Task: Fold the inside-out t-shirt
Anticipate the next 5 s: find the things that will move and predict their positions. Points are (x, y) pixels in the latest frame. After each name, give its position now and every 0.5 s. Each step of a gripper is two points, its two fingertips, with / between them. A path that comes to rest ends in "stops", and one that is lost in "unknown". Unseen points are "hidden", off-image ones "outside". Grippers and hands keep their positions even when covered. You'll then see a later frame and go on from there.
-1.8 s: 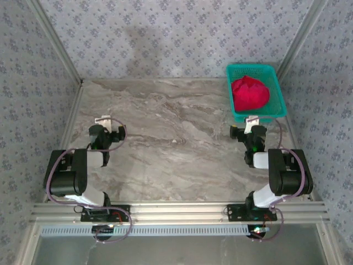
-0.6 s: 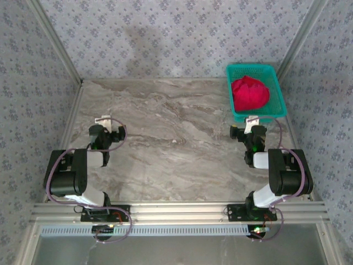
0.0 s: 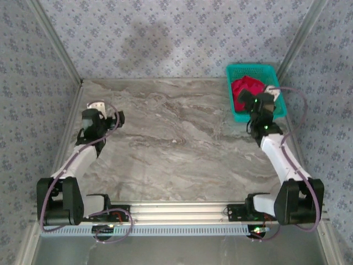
red t-shirt: (249, 94) (249, 94) (243, 85) (237, 76) (202, 102) (182, 115) (182, 114) (180, 112) (176, 108) (167, 124) (163, 128)
robot's left gripper: (100, 115)/(119, 112) (100, 129)/(119, 123) (83, 142)/(99, 129) (88, 141)/(103, 129) (90, 139)/(103, 129) (105, 137)/(117, 128) (160, 121)/(168, 117) (168, 115)/(168, 115) (142, 95)/(142, 95) (134, 96)/(142, 92) (125, 130)/(134, 124)
robot's right gripper: (246, 92)/(264, 103) (241, 83)/(251, 97) (244, 93)/(244, 94) (244, 58)/(245, 58) (205, 59)/(209, 61) (190, 98)/(210, 100) (199, 131)/(210, 133) (198, 127)/(200, 127) (204, 99)/(204, 99) (201, 94)/(210, 98) (168, 144)/(180, 142)

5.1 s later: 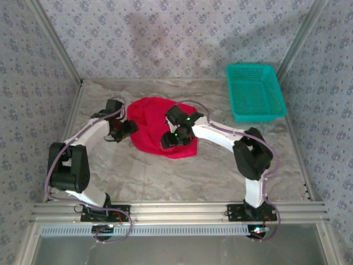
red t-shirt: (163, 128) (164, 128) (162, 125) (151, 113) (161, 132) (160, 133) (159, 134) (161, 124) (163, 107) (157, 116) (153, 126)
robot's left gripper: (125, 136)/(135, 130) (136, 138)/(140, 133) (124, 123)/(124, 123) (91, 98)/(91, 98) (124, 124)/(124, 124) (121, 123)/(121, 123) (117, 125)/(117, 125) (103, 113)/(103, 113) (69, 84)/(69, 84) (84, 81)/(84, 81) (103, 110)/(112, 102)
robot's right gripper: (166, 146)/(177, 144) (172, 141)/(173, 141) (201, 93)/(201, 93) (220, 80)/(221, 80) (201, 108)/(209, 112) (159, 149)/(170, 148) (165, 151)/(165, 151) (193, 91)/(194, 91) (226, 59)/(226, 59) (213, 62)/(213, 62) (196, 99)/(206, 103)

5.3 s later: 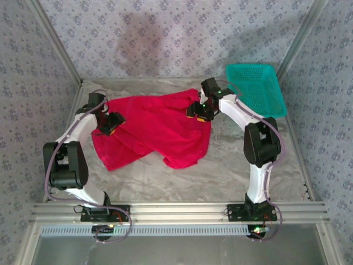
red t-shirt: (153, 127) (153, 127) (152, 126) (159, 131) (168, 137) (168, 135) (177, 131) (179, 130) (179, 129) (180, 127) (181, 122)
robot's left gripper: (114, 129)/(122, 122) (116, 131)/(124, 124) (116, 134)/(125, 127) (154, 152)/(162, 147) (167, 131)/(174, 127) (158, 102)/(167, 96) (142, 100)/(150, 95) (124, 114)/(133, 108) (130, 145)/(139, 139) (151, 144)/(162, 144) (175, 148)/(185, 159)
robot's right gripper: (189, 116)/(198, 119) (188, 123)/(197, 125) (179, 155)/(189, 155) (186, 110)/(195, 111) (193, 113)/(203, 115) (176, 145)/(184, 146) (190, 140)/(197, 142) (192, 151)/(201, 150) (196, 173)/(202, 172) (195, 166)/(195, 166) (192, 148)/(192, 148)

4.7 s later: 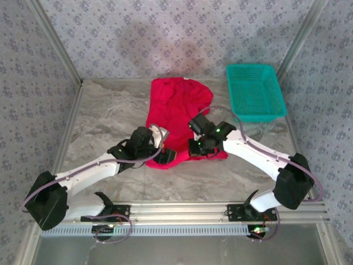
red t-shirt: (181, 123) (181, 121) (181, 120) (190, 116) (189, 116) (194, 112) (193, 105) (178, 104) (176, 101) (178, 97) (182, 118)
robot's left gripper: (163, 146)/(175, 152) (175, 150)/(185, 161) (169, 141)/(169, 141) (196, 114)/(196, 114) (198, 115)/(198, 115) (217, 99)/(217, 99) (219, 104)/(220, 104) (158, 87)/(158, 87) (139, 122)/(139, 121) (164, 134)/(164, 134) (159, 142)/(164, 138)
robot's right gripper: (192, 153)/(192, 153) (192, 143)/(192, 143) (203, 133)/(204, 133) (214, 100)/(220, 103) (198, 143)/(198, 143) (177, 104)/(187, 112) (175, 106)/(178, 110) (182, 110)/(182, 111) (188, 100)/(189, 101) (183, 71)/(184, 71) (188, 82)/(189, 82)

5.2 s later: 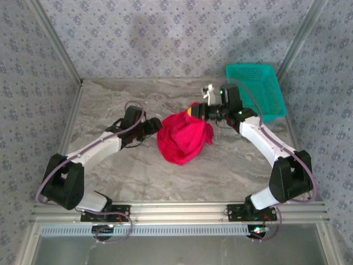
red t-shirt: (185, 134) (187, 144) (188, 145) (184, 144) (180, 142) (177, 140) (175, 136) (170, 119) (180, 124) stops
robot's left gripper: (150, 133)/(160, 126) (169, 124)/(181, 122) (186, 122)/(192, 122) (150, 109)/(150, 109) (151, 124)/(151, 124) (156, 123)/(156, 122) (151, 118)/(151, 117) (146, 92)/(146, 92) (156, 101)/(163, 98) (165, 140)/(174, 135) (172, 134)/(172, 134)
robot's right gripper: (188, 111)/(188, 111) (194, 140)/(195, 140) (199, 142)/(199, 142) (213, 125)/(213, 125) (213, 131)/(221, 133) (185, 134)/(195, 134) (175, 119)/(176, 119) (202, 101)/(202, 101) (210, 126)/(219, 131) (189, 111)/(199, 114) (195, 124)/(207, 126)

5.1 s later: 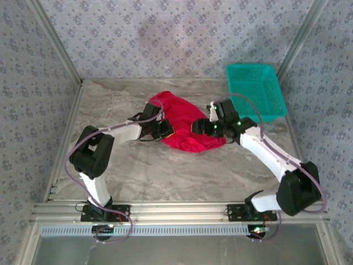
red t-shirt: (183, 124) (183, 123) (182, 123) (183, 123) (188, 115) (186, 102) (172, 108) (164, 130) stops
robot's left gripper: (173, 133)/(173, 133) (172, 130)/(176, 127) (149, 129)/(155, 123) (146, 132)/(152, 126) (151, 119)/(151, 119) (95, 75)/(95, 75) (86, 75)/(86, 75) (111, 95)/(118, 90) (161, 129)/(168, 127) (188, 130)/(197, 129) (187, 136)/(187, 136)
robot's right gripper: (194, 129)/(205, 131) (179, 144)/(186, 146) (175, 137)/(176, 137) (187, 115)/(188, 115) (217, 99)/(217, 99) (251, 70)/(251, 71) (250, 65)/(250, 65) (221, 89)/(226, 95) (208, 135)/(213, 137) (206, 138)/(212, 141) (205, 131)/(210, 133)

